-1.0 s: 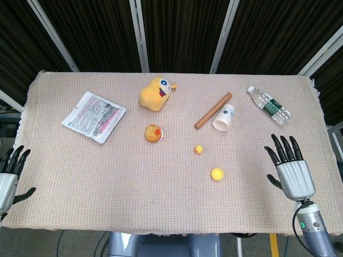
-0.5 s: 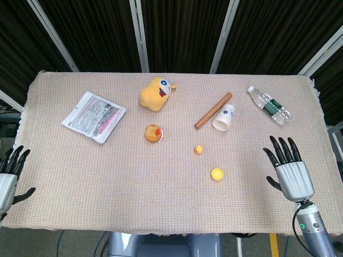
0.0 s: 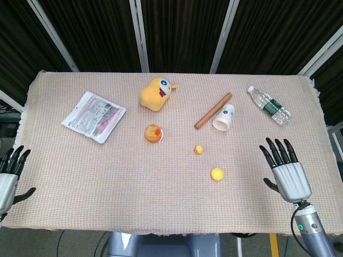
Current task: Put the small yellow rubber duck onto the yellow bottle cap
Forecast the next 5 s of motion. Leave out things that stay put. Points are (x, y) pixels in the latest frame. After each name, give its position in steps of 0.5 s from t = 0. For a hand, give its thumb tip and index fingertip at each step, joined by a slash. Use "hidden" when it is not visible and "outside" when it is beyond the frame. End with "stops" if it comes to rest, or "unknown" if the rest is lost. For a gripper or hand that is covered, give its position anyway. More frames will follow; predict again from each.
small yellow rubber duck: (198, 149) (198, 149) (198, 149) (198, 149) (198, 149) (198, 149) (198, 149) (199, 149) (201, 147) (211, 151) (217, 163)
left robot hand: (35, 188)/(30, 150) (34, 188)/(29, 149) (35, 188)/(30, 150) (38, 189)/(34, 150) (40, 190)/(37, 151) (41, 190)/(37, 151) (41, 190)/(38, 152) (41, 190)/(38, 152) (42, 190)/(38, 152) (45, 190)/(43, 152) (43, 191)/(41, 152)
right robot hand: (264, 179)/(260, 146) (255, 182)/(248, 148) (217, 171)/(209, 140) (203, 161)/(197, 134) (198, 158)/(193, 134) (199, 156)/(196, 138) (200, 155)/(198, 142) (200, 155)/(199, 143) (202, 153)/(201, 142) (212, 156)/(211, 145) (218, 168)/(217, 157)

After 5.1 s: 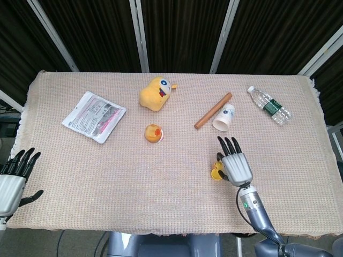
small yellow rubber duck: (218, 165) (213, 171) (211, 175) (211, 175) (214, 172) (215, 173) stops
right robot hand: (219, 171)/(218, 160) (215, 177)/(214, 166) (212, 181)/(211, 169) (211, 180)/(211, 169) (215, 178)/(214, 167) (217, 178)/(216, 167) (217, 179)/(216, 168) (217, 179)/(216, 167) (217, 179)/(215, 166) (223, 176)/(219, 152) (234, 168)/(226, 134)

